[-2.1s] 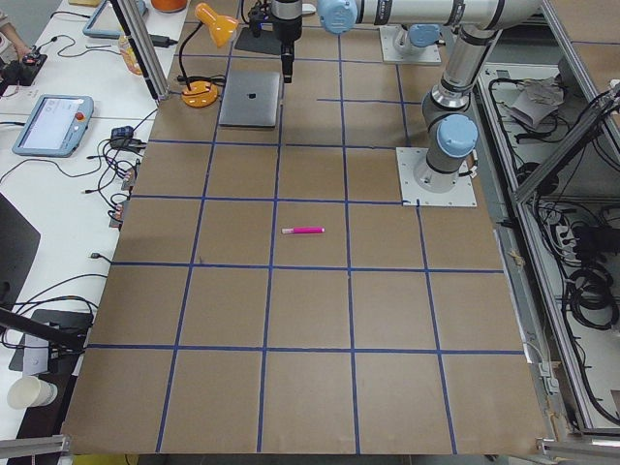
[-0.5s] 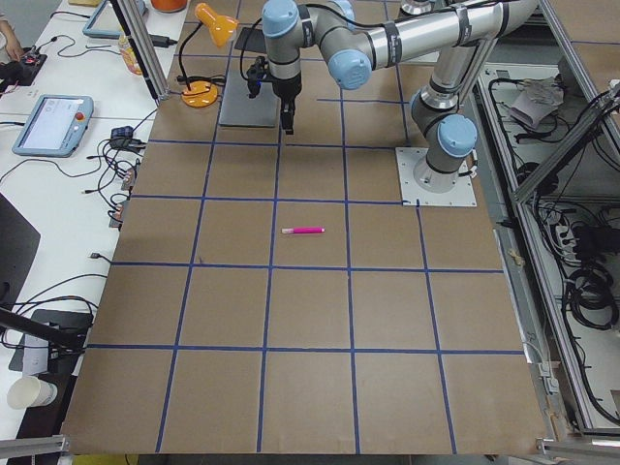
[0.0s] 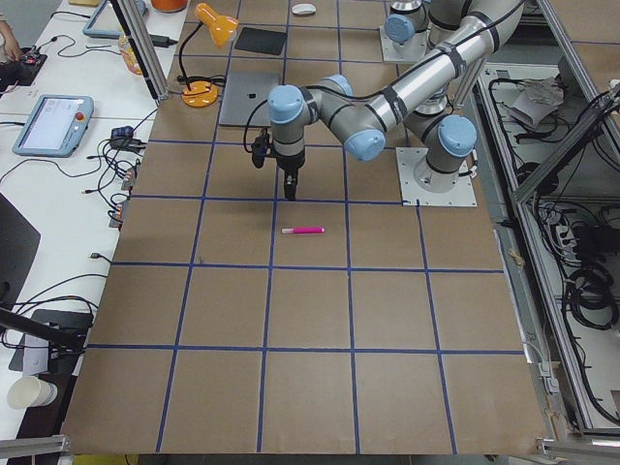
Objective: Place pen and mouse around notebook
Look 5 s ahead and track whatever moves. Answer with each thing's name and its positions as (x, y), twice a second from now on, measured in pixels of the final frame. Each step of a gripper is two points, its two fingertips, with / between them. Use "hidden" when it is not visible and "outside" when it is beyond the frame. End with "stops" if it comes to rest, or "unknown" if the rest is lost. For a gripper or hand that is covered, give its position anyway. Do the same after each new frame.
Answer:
pink pen: (303, 231) (303, 231) (303, 231) (301, 221) (297, 204) (293, 187) (295, 145) (299, 103) (302, 102) (306, 100) (308, 99)
white computer mouse: (303, 9) (303, 9) (303, 9) (303, 9) (303, 9) (303, 9) (300, 6) (294, 6) (278, 16) (263, 27) (255, 35)
robot's left gripper: (293, 198)/(295, 173) (298, 231)/(299, 211) (298, 241)/(298, 223) (298, 235)/(298, 231) (298, 233)/(298, 228) (291, 201)/(290, 197) (288, 143)/(285, 140) (303, 107)/(299, 106) (312, 100)/(308, 100) (310, 100)/(303, 99) (301, 92)/(281, 88)
robot's right gripper: outside (302, 3)/outside (302, 9)/outside (303, 13)/(302, 3) (304, 15)/(303, 5) (305, 16)/(304, 8) (304, 15)/(303, 8) (293, 11)/(294, 4) (273, 18)/(276, 10) (255, 32)/(259, 25) (253, 42)/(257, 34)

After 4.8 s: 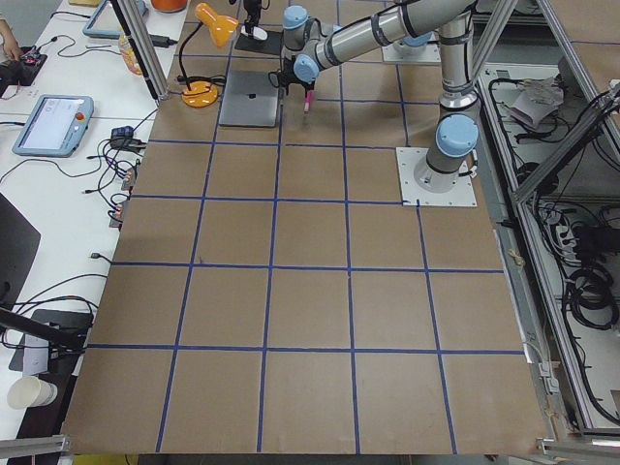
robot's left gripper: (305, 97)/(291, 96) (300, 87)/(280, 78) (296, 77)/(287, 60) (297, 66)/(297, 48) (301, 66)/(302, 48) (299, 64)/(300, 46) (299, 62)/(300, 43) (298, 63)/(299, 44) (295, 67)/(295, 48) stops
robot's right gripper: (252, 39)/(256, 32) (255, 43)/(260, 35) (258, 33)/(264, 22) (276, 4)/outside outside outside outside stops

